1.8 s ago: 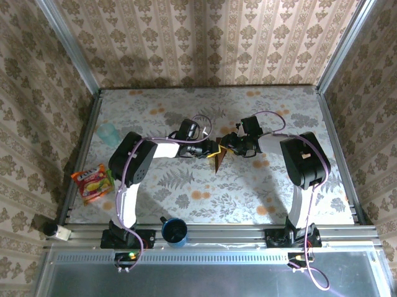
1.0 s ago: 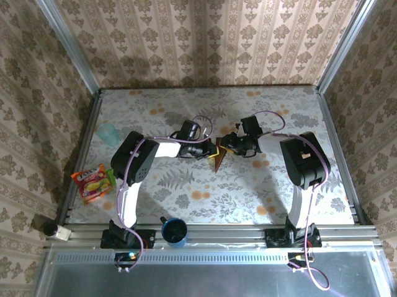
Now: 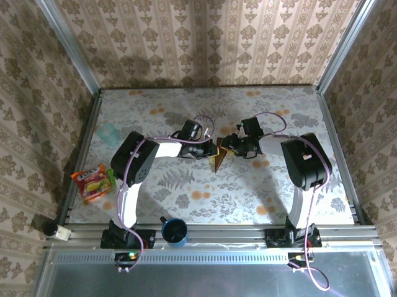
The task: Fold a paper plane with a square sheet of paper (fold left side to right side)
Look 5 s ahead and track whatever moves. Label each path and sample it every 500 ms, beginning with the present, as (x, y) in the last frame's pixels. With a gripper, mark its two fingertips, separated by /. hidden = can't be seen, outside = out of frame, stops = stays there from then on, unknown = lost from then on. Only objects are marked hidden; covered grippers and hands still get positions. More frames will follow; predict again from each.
robot's left gripper: (218, 153)/(218, 153) (218, 153)/(218, 153) (218, 154)/(218, 154) (218, 154)/(218, 154) (218, 154)/(218, 154) (218, 154)/(218, 154) (218, 154)/(219, 154) (218, 154)/(219, 154) (218, 154)/(219, 154) (210, 148)/(213, 148) (222, 148)/(222, 148)
robot's right gripper: (222, 146)/(227, 149) (225, 147)/(229, 150) (225, 139)/(227, 141) (225, 145)/(228, 146) (227, 146)/(229, 147) (226, 144)/(226, 144) (223, 141)/(224, 141) (225, 147)/(226, 147) stops

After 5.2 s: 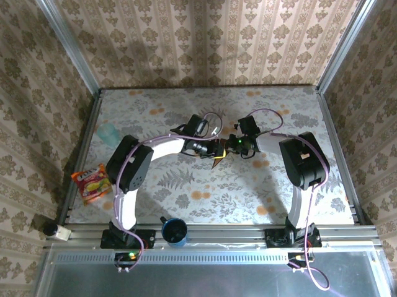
robot's left gripper: (225, 155)/(225, 155) (220, 159)/(220, 159) (218, 160)/(218, 160) (217, 160)/(217, 160) (216, 163)/(217, 163) stops
robot's right gripper: (227, 148)/(227, 148) (227, 148)/(227, 148) (227, 148)/(227, 148) (227, 148)/(227, 148) (227, 154)/(227, 155) (218, 155)/(218, 155) (219, 158)/(220, 158) (221, 158)/(221, 158) (226, 153)/(226, 153) (232, 147)/(232, 147) (238, 139)/(239, 140)

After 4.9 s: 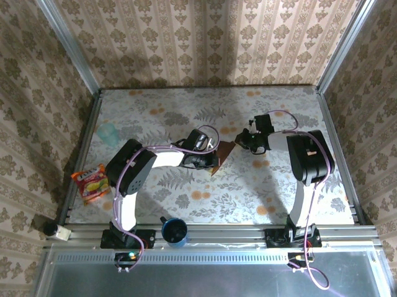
robot's left gripper: (218, 165)/(218, 165) (218, 164)/(218, 164) (218, 164)/(218, 164) (216, 159)/(217, 159) (222, 162)/(223, 162) (222, 168)/(222, 168) (220, 172)/(220, 172) (219, 173)/(219, 173) (219, 174)/(219, 174) (219, 175)/(219, 175) (218, 180)/(218, 180)
robot's right gripper: (237, 141)/(237, 141) (236, 135)/(236, 136) (220, 154)/(220, 154) (221, 157)/(221, 157) stops

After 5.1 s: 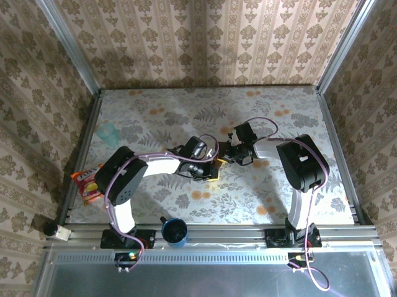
robot's left gripper: (218, 178)/(218, 178) (219, 172)/(219, 172) (218, 175)/(218, 175) (219, 173)/(219, 173) (224, 161)/(224, 161) (223, 165)/(224, 165) (221, 169)/(221, 169) (217, 177)/(217, 177) (215, 179)/(215, 179) (219, 171)/(219, 171) (217, 177)/(217, 177)
robot's right gripper: (220, 158)/(220, 158) (219, 158)/(220, 158) (221, 153)/(221, 154) (224, 151)/(224, 151) (224, 151)/(225, 151) (225, 151)/(225, 151) (225, 153)/(225, 153) (225, 153)/(225, 153) (225, 153)/(225, 153) (225, 153)/(225, 153) (225, 150)/(225, 150)

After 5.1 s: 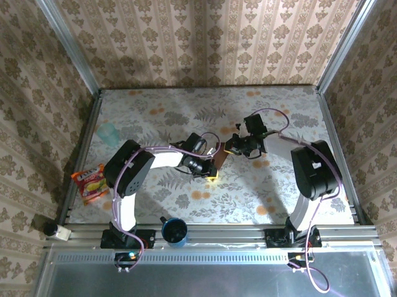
robot's left gripper: (217, 177)/(217, 177) (217, 177)/(217, 177) (217, 177)/(217, 177) (217, 177)/(217, 177) (217, 177)/(217, 177) (217, 177)/(217, 177) (217, 177)/(217, 177) (217, 165)/(222, 165) (196, 148)/(209, 154) (166, 139)/(186, 151) (164, 142)/(182, 157)
robot's right gripper: (226, 149)/(226, 149) (218, 160)/(218, 160) (218, 165)/(218, 165) (223, 155)/(223, 155) (230, 148)/(230, 148) (232, 144)/(233, 144) (238, 137)/(239, 138) (250, 148)/(261, 155) (251, 149)/(267, 159) (240, 151)/(258, 159) (222, 150)/(243, 153)

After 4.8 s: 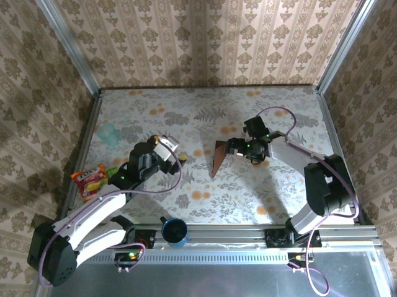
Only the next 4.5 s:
robot's right gripper: (229, 150)/(249, 155) (214, 149)/(233, 150) (217, 153)/(228, 153) (225, 152)/(226, 152) (227, 144)/(227, 145) (222, 147)/(222, 147) (222, 148)/(224, 149) (221, 149)/(225, 151) (221, 148)/(228, 151) (221, 146)/(230, 149)

